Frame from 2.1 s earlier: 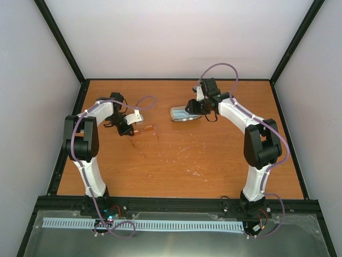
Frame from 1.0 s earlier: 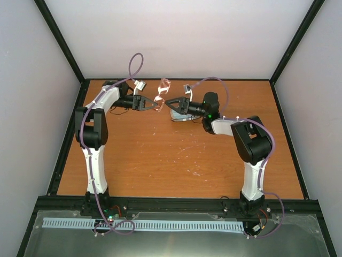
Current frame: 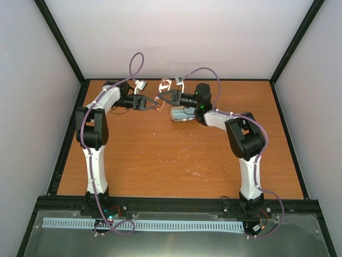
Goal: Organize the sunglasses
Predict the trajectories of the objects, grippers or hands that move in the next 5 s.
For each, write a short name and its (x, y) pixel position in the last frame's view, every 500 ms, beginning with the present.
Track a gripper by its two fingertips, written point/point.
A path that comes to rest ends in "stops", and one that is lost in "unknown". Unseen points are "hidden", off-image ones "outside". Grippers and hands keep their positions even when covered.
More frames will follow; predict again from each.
translucent pink sunglasses: (162, 94) (163, 97) (168, 113) (165, 112) (160, 110) (156, 108) (158, 102) (171, 86) (167, 90) (169, 97) (184, 100)
robot's left gripper: (158, 105)/(158, 105) (157, 106)/(156, 105) (148, 83)/(149, 84) (162, 94)/(162, 95) (158, 93)/(159, 94) (156, 92)/(157, 93) (155, 88)/(157, 90) (146, 103)/(146, 103) (159, 105)/(160, 106) (162, 102)/(162, 103) (162, 87)/(162, 88)
robot's right gripper: (158, 95)/(158, 96) (159, 99)/(160, 99) (167, 116)/(168, 116) (162, 114)/(163, 114) (158, 112)/(159, 112) (154, 109)/(155, 110) (154, 106)/(155, 107) (171, 91)/(171, 91) (164, 92)/(165, 92) (163, 99)/(164, 100) (189, 102)/(190, 102)

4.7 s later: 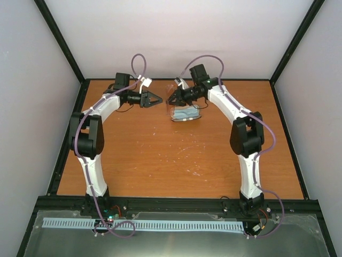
translucent pink sunglasses: (170, 100) (190, 101) (191, 84) (193, 90) (195, 93) (196, 99) (193, 104) (190, 109) (191, 110) (193, 109) (194, 110)
brown glasses case with blue lining: (185, 113) (185, 113) (185, 113) (186, 113) (188, 112) (189, 111) (189, 111) (189, 112) (190, 111) (190, 111) (192, 110)
robot's left gripper: (161, 100)/(161, 101) (163, 94)/(164, 95) (169, 123)/(169, 124) (176, 134)/(177, 135) (177, 125)/(178, 127) (175, 119)/(177, 120) (171, 109)/(174, 111) (170, 106)/(175, 109) (171, 102)/(176, 106) stops
robot's right gripper: (167, 102)/(168, 103) (188, 103)/(189, 103) (189, 86)/(190, 87) (192, 93)/(194, 93) (193, 96)/(194, 96) (194, 101)/(195, 101) (189, 106)/(190, 106) (189, 112)/(190, 112) (189, 112)/(192, 112) (191, 110)/(195, 110) (195, 108)/(199, 107)

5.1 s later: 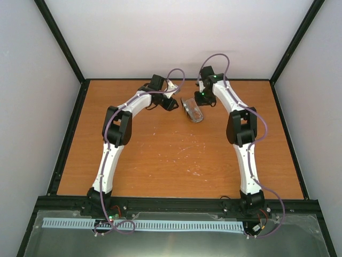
brown glasses case with blue lining: (192, 110) (191, 110) (190, 111) (190, 111) (191, 114) (190, 117) (187, 118) (186, 118) (185, 118) (179, 120) (172, 123)
robot's left gripper: (173, 103)/(178, 107) (176, 109)/(180, 113) (178, 110)/(182, 114) (178, 110)/(182, 114) (180, 113)/(183, 117) (181, 117)/(184, 121) (180, 118)/(183, 122) (164, 114)/(168, 118) (142, 109)/(147, 112) (143, 113)/(147, 115) (131, 108)/(144, 112)
robot's right gripper: (198, 105)/(201, 105) (201, 106)/(202, 106) (197, 112)/(198, 112) (196, 112)/(196, 112) (196, 114)/(196, 114) (190, 115)/(190, 115) (190, 118)/(191, 118) (195, 118)/(198, 118) (195, 114)/(198, 114) (181, 119)/(184, 119) (197, 108)/(206, 108)

